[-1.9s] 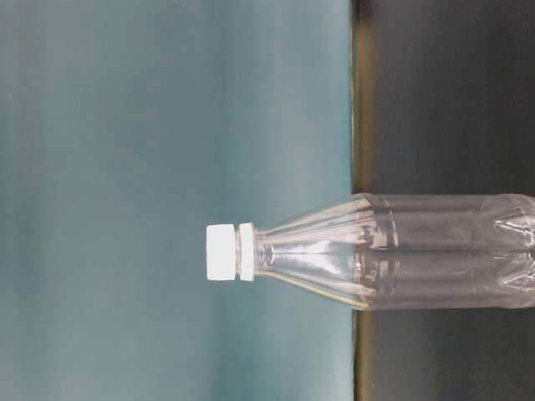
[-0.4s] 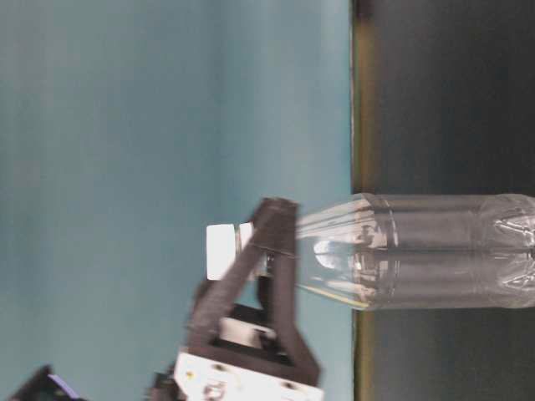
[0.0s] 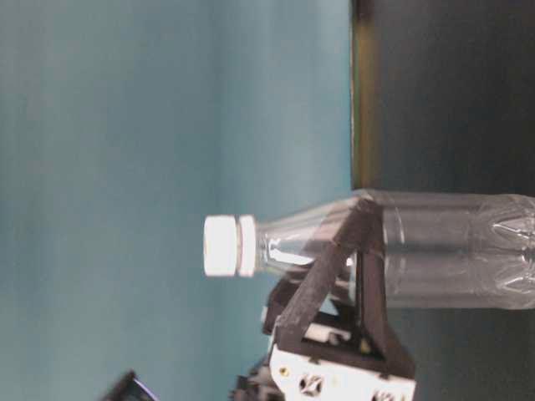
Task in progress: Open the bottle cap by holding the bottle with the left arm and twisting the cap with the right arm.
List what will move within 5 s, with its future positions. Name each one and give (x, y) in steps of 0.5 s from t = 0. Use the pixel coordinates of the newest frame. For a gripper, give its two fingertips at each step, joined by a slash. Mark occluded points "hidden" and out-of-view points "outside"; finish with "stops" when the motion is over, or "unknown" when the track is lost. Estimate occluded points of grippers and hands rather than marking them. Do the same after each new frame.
clear plastic bottle: (391, 248) (391, 252) (391, 259) (391, 254) stops
white bottle cap: (220, 246) (220, 252) (221, 259) (220, 251) (220, 244) (220, 246) stops
left gripper: outside outside outside outside outside outside (135, 278)/(171, 206) (176, 285)/(203, 213) (213, 274)/(228, 217) (222, 259)/(228, 232) (225, 243)/(223, 248)
right gripper: (368, 199)/(336, 213) (413, 195)/(373, 218) (488, 210)/(425, 236) (526, 215)/(446, 243) (524, 210)/(441, 241) stops

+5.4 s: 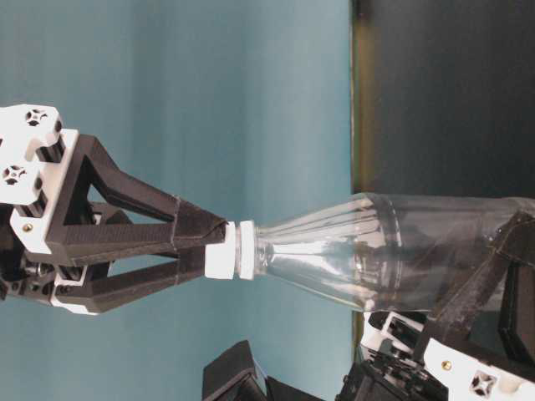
white bottle cap: (220, 250) (220, 253) (221, 256) (221, 256) (221, 256) (221, 256) (221, 254) (220, 252) (219, 251) (219, 261) (217, 256)
left gripper: (227, 231)/(219, 261) (229, 227)/(220, 265) (189, 237)/(191, 256) (88, 263)/(122, 231) (103, 275)/(138, 219) (185, 279)/(204, 215) (223, 275)/(230, 225) (227, 265)/(227, 237) (228, 249)/(221, 251) (229, 245)/(219, 276) (227, 232)/(220, 278)

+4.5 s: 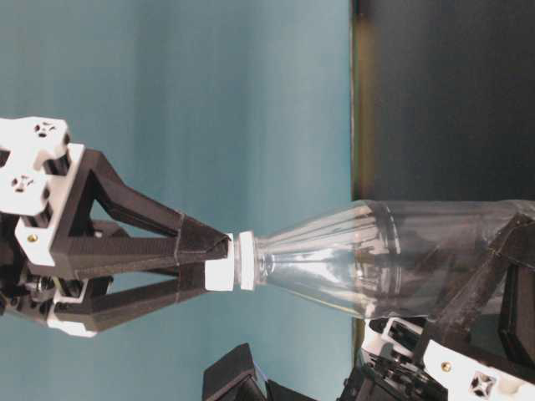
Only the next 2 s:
left gripper: (229, 246)/(219, 276) (227, 233)/(220, 278) (226, 226)/(221, 280) (207, 216)/(205, 285) (180, 201)/(183, 290)

